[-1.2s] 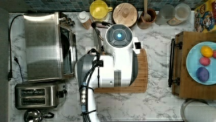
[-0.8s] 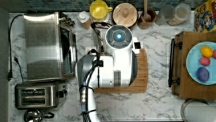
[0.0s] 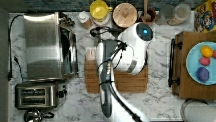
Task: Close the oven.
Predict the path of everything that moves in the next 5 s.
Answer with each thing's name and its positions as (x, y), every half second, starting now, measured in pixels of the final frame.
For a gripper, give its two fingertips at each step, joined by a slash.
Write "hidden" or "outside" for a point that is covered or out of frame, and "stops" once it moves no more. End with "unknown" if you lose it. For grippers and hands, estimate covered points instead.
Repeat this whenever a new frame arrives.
gripper: (110, 53)/(107, 52) (109, 53)/(107, 53) (111, 46)/(109, 46) (111, 50)/(109, 49) (110, 54)/(108, 54) (108, 53)/(106, 53) (106, 51)/(105, 51) (103, 52)/(101, 51) (101, 51)/(100, 51) (100, 51)/(98, 50) (97, 49)/(95, 49)

